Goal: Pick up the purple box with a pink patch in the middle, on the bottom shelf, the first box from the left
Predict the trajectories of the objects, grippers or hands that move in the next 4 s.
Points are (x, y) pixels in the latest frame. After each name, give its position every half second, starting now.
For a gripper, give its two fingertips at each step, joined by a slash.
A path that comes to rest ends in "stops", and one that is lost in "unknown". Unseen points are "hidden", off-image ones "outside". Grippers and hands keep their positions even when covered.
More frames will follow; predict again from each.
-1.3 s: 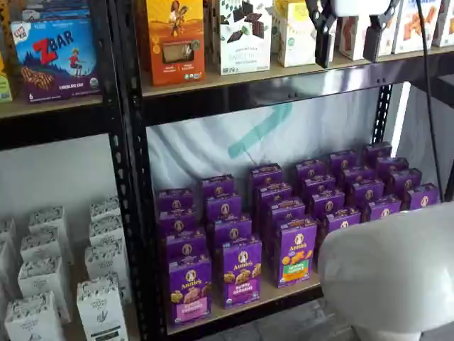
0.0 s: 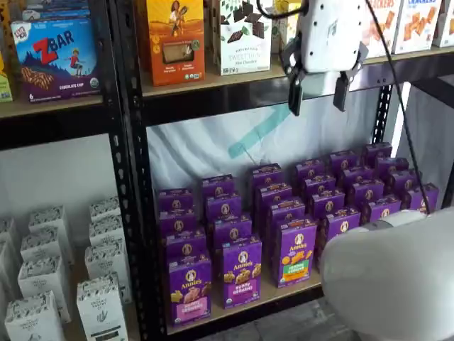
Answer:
white gripper with black fingers: (296, 115)/(341, 111) (283, 152)/(326, 146) (267, 184)/(308, 178) (249, 209)/(288, 203) (231, 235)/(268, 229) (221, 250)/(255, 243) (215, 258)/(249, 250) (213, 265)/(245, 258) (206, 269)/(237, 263)

